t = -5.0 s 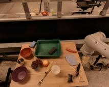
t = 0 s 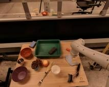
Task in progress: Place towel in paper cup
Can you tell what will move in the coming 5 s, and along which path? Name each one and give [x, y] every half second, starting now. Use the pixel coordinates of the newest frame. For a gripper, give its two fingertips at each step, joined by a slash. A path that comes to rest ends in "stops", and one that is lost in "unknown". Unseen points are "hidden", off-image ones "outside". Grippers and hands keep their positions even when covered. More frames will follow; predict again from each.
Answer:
light blue towel: [72, 60] [72, 60] [72, 59] [72, 58] [72, 58] [72, 57] [72, 56] [72, 56] [72, 55] [72, 55] [72, 54]
robot's right gripper: [73, 61]/[70, 52] [72, 61]/[69, 52] [72, 62]/[68, 53] [72, 62]/[68, 53] [70, 59]/[69, 56] [70, 58]/[69, 57] [70, 57]/[70, 57] [71, 55]/[70, 55] [70, 54]/[70, 53] [70, 53]/[70, 52] [70, 53]/[69, 51]

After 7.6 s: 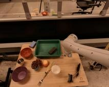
light blue towel: [68, 55] [66, 56] [65, 57] [63, 58] [62, 59] [60, 60] [60, 61] [59, 62] [58, 63] [58, 64] [57, 66]
robot's right gripper: [66, 54]/[65, 53] [62, 56]/[62, 56] [61, 56]/[61, 55] [60, 58]/[59, 57] [60, 59]/[58, 58] [58, 59]/[58, 59] [57, 60]/[57, 60] [57, 61]/[56, 60] [56, 62]/[56, 61] [56, 63]/[56, 62] [55, 64]/[55, 64]

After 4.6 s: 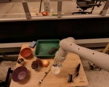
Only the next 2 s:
light blue towel: [58, 65] [57, 66] [57, 67] [58, 67] [58, 68]
robot's right gripper: [56, 63]/[56, 63] [55, 65]/[55, 64] [55, 66]/[54, 65] [58, 68]/[53, 64] [62, 70]/[51, 62]

